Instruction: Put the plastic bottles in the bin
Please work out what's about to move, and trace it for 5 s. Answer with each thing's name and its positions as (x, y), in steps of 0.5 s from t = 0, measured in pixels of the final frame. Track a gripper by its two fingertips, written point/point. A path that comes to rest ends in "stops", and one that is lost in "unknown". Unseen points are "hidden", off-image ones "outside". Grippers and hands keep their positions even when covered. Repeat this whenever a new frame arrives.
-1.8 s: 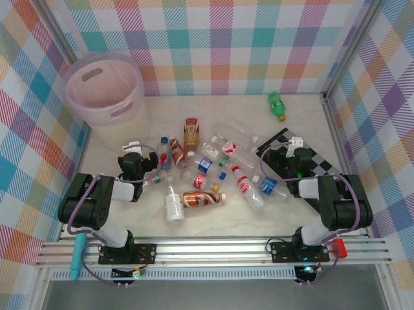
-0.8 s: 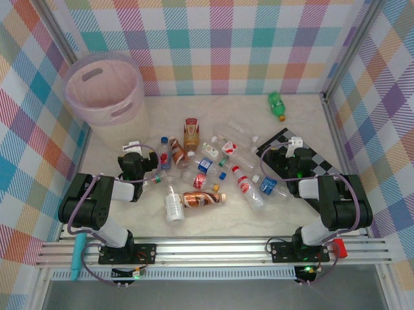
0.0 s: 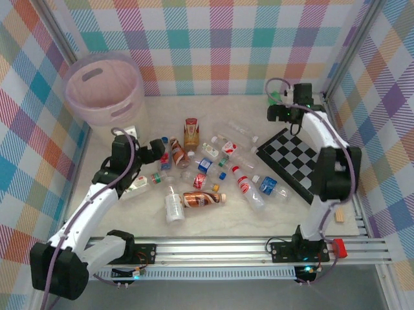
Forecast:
green bottle with yellow cap: (277, 106) (277, 106) (276, 107) (278, 106) (270, 110) (262, 114) (258, 113) (257, 111) (261, 109) (259, 115) (236, 140)
left gripper: (160, 140)/(164, 152) (165, 148)/(171, 159) (166, 147)/(171, 158) (167, 145)/(173, 156) (178, 135)/(175, 154) (188, 125)/(177, 152) (189, 127)/(177, 153) (189, 127)/(177, 153) (189, 127)/(178, 152) (198, 126)/(187, 151) (220, 131)/(206, 154)
right gripper: (269, 107)/(269, 119) (264, 101)/(264, 113) (269, 106)/(270, 117) (273, 107)/(273, 118) (269, 105)/(269, 117) (266, 103)/(265, 116) (256, 105)/(255, 116) (251, 105)/(250, 115) (255, 104)/(254, 115) (255, 113)/(254, 125) (235, 140)/(231, 150)

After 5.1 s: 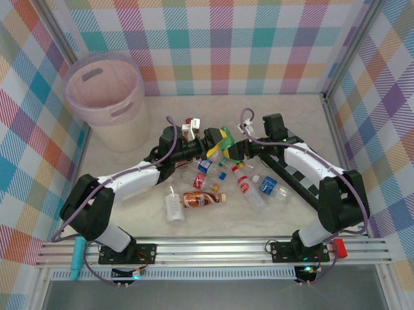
green bottle with yellow cap: (230, 145) (226, 146) (227, 140) (191, 103) (133, 73) (105, 74) (107, 92) hidden hidden hidden hidden
left gripper: (224, 132)/(210, 154) (224, 132)/(214, 152) (223, 127)/(221, 141) (191, 90)/(187, 105) (134, 60)/(133, 78) (106, 58)/(109, 72) (113, 78)/(115, 91) (120, 84)/(117, 96) (124, 85)/(119, 98) (126, 76)/(128, 92) (156, 103)/(157, 119)
right gripper: (231, 146)/(226, 155) (226, 146)/(221, 156) (228, 146)/(221, 159) (242, 146)/(240, 160) (249, 149)/(250, 164) (254, 156)/(255, 170) (255, 161)/(256, 175) (255, 170)/(255, 184) (254, 180)/(252, 193) (254, 190)/(245, 201) (252, 189)/(246, 199)

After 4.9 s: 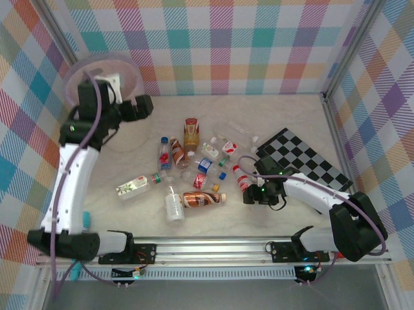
clear bottle with red cap and red label: (247, 187) (241, 173) (228, 149) (217, 143) (218, 141) (183, 117) (147, 93) (117, 75) (110, 81) (102, 87) hidden
left gripper: (149, 96)/(151, 112) (182, 132)/(181, 150) (209, 134)/(199, 151) (221, 133)/(210, 154) (221, 134)/(213, 147) (186, 109)/(180, 124) (151, 84)/(147, 102) (122, 66)/(120, 84) (116, 73)/(116, 89) (111, 81)/(112, 93) (121, 89)/(121, 99)
right gripper: (253, 191)/(246, 201) (249, 181)/(245, 193) (235, 159)/(232, 172) (225, 156)/(222, 167) (223, 154)/(221, 167) (230, 157)/(228, 171) (237, 160)/(236, 174) (243, 164)/(243, 178) (246, 168)/(246, 182) (250, 172)/(250, 186) (256, 177)/(254, 191)

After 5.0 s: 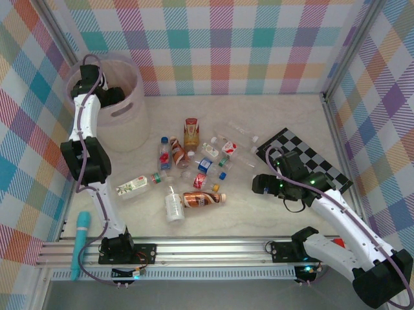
blue-label bottle with white cap: (272, 185) (272, 185) (272, 185) (271, 186) (270, 187) (270, 187) (263, 171) (249, 156) (235, 152) (233, 150) (230, 150)
left gripper: (121, 89)/(121, 99) (125, 85)/(122, 100) (115, 63)/(118, 79) (147, 99)/(150, 115) (180, 136)/(181, 150) (188, 142)/(189, 156) (199, 145)/(199, 160) (221, 154)/(221, 165) (239, 150)/(239, 163) stops
right gripper: (256, 177)/(254, 191) (259, 177)/(256, 189) (276, 179)/(270, 189) (276, 178)/(273, 192) (276, 177)/(276, 195) (274, 178)/(276, 195) (265, 159)/(270, 173) (246, 141)/(256, 155) (232, 138)/(246, 152) (228, 138)/(242, 152) (234, 132)/(248, 147)

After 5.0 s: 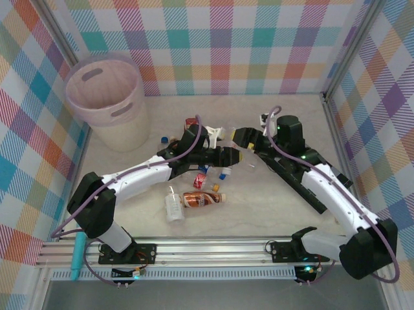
blue-label bottle with white cap: (230, 150) (203, 112) (161, 80) (111, 59) (114, 71) hidden hidden hidden hidden hidden hidden
left gripper: (238, 150)/(238, 161) (211, 113)/(212, 126) (171, 80)/(173, 93) (123, 56)/(126, 69) (126, 66)/(128, 79) (128, 84)/(128, 94) (128, 90)/(125, 100) (128, 84)/(127, 97) (129, 86)/(131, 102) (143, 116)/(145, 132) (158, 144)/(160, 160)
right gripper: (234, 132)/(248, 147) (244, 141)/(249, 156) (249, 149)/(250, 163) (249, 154)/(250, 168) (250, 155)/(250, 169) (251, 157)/(251, 171) (251, 159)/(251, 173) (249, 155)/(251, 169) (243, 140)/(247, 153) (239, 128)/(241, 140) (239, 124)/(238, 136)

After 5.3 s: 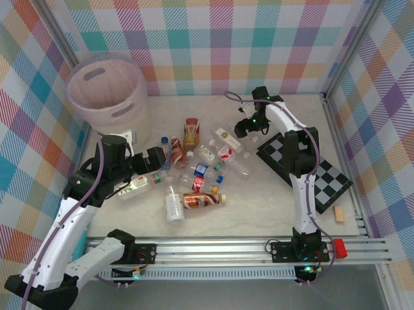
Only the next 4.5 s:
unlabelled clear bottle with white cap: (243, 130) (251, 125) (259, 120) (255, 122) (242, 129) (228, 136) (215, 128) (174, 96) (132, 75) (114, 73)
left gripper: (161, 148)/(164, 163) (169, 141)/(171, 157) (177, 134)/(178, 150) (199, 133)/(197, 150) (221, 132)/(215, 149) (227, 126)/(222, 141) (221, 117)/(217, 132) (179, 83)/(176, 101) (132, 64)/(130, 81) (112, 63)/(112, 79)
right gripper: (240, 125)/(237, 136) (248, 120)/(245, 132) (256, 116)/(254, 127) (253, 121)/(252, 133) (242, 131)/(241, 143) (229, 138)/(228, 151) (223, 140)/(224, 154) (225, 141)/(228, 155) (232, 145)/(235, 160) (236, 149)/(239, 164)

